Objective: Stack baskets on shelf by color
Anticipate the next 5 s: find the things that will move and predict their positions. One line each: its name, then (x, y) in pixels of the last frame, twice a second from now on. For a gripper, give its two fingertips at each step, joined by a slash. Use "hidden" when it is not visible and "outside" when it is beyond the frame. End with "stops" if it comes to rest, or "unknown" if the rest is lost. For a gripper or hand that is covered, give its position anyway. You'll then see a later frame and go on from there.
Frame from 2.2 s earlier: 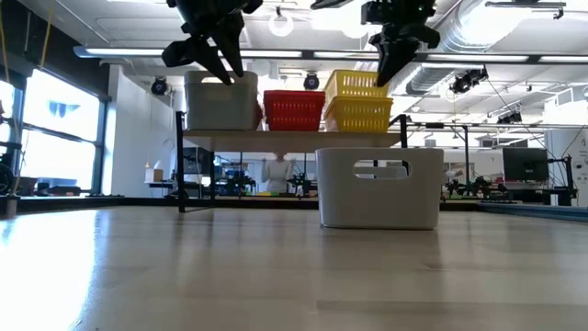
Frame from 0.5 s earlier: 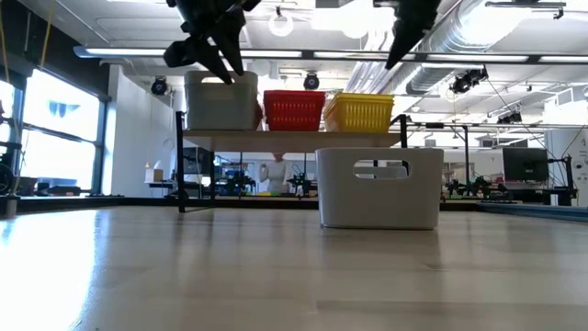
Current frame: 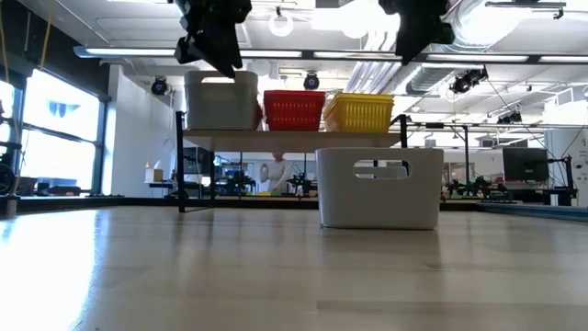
white plastic basket: (379, 188) (379, 188) (379, 188) (379, 188) (379, 188) (379, 188) (376, 179) (351, 123) (311, 72) (275, 69) (252, 70)
robot's left gripper: (233, 77)/(238, 69) (228, 57)/(228, 46) (221, 32)/(219, 19) (221, 31)/(219, 19) (221, 31)/(220, 18) (223, 33)/(222, 21) (223, 34)/(222, 22) (218, 42)/(216, 27) (206, 21)/outside outside outside
robot's right gripper: (397, 57)/(402, 64) (414, 81)/(423, 85) (436, 99)/(446, 101) (458, 129)/(468, 128) (413, 161)/(425, 165) (400, 185)/(412, 190) (400, 210)/(404, 211) (360, 162)/(360, 162) (332, 105)/(332, 105) (291, 104)/(291, 104) (272, 91)/(272, 91)

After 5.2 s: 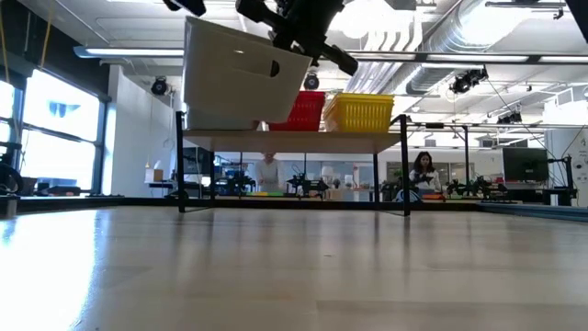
white plastic basket: (243, 71) (227, 74) (206, 76) (205, 65) (205, 67) (211, 85) (205, 64) (207, 17) (214, 12) (220, 30) (225, 48)
robot's left gripper: (201, 12)/outside (193, 51)/(176, 38) (184, 74)/(171, 69) (174, 70)/(169, 68) (169, 64)/(169, 64) (162, 62)/(161, 62) (162, 35)/(162, 35) outside outside (194, 10)/(194, 10) (199, 30)/(199, 30)
robot's right gripper: (270, 89)/(270, 89) (261, 79)/(261, 79) (254, 76)/(254, 76) (251, 61)/(251, 61) (254, 64)/(254, 64) (236, 46)/(252, 61) (259, 3)/(274, 20) outside/(289, 7) outside/(291, 9) (281, 13)/(295, 25) (283, 27)/(296, 38)

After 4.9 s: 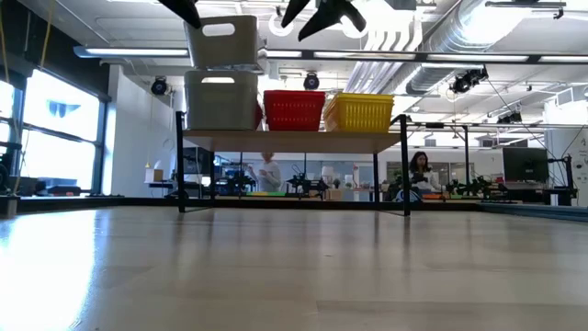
white plastic basket: (225, 45) (225, 60) (224, 72) (223, 79) (222, 86) stops
robot's left gripper: (198, 27)/(198, 27) (198, 38)/(198, 38) (200, 51)/(200, 51) (204, 53)/(203, 52) (204, 55)/(200, 53) (202, 38)/(199, 35) (202, 35)/(200, 32) (211, 20)/(208, 13) (212, 20)/(209, 13) (210, 21)/(208, 14) (207, 6)/outside
robot's right gripper: (283, 25)/(296, 36) (282, 27)/(295, 38) (283, 27)/(295, 38) (283, 28)/(295, 38) (285, 32)/(298, 42) (333, 66)/(345, 70) (367, 92)/(378, 93) (366, 117)/(377, 118) (365, 119)/(376, 121) (366, 118)/(377, 119) (363, 79)/(374, 82)

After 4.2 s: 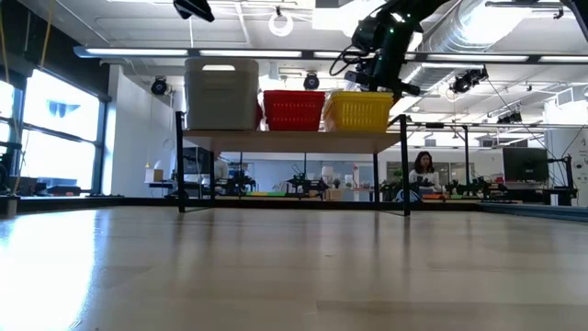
robot's left gripper: (212, 20)/(209, 13) (208, 20)/(205, 12) (205, 4)/outside (170, 5)/outside (153, 20)/(145, 8) (165, 66)/(160, 55) (165, 84)/(161, 76) stops
robot's right gripper: (365, 119)/(376, 121) (371, 107)/(382, 108) (354, 67)/(365, 71) (309, 8)/(318, 20) outside outside outside/(446, 2) (445, 58)/(450, 68) (445, 104)/(449, 115) (448, 110)/(451, 122) (448, 111)/(451, 122)

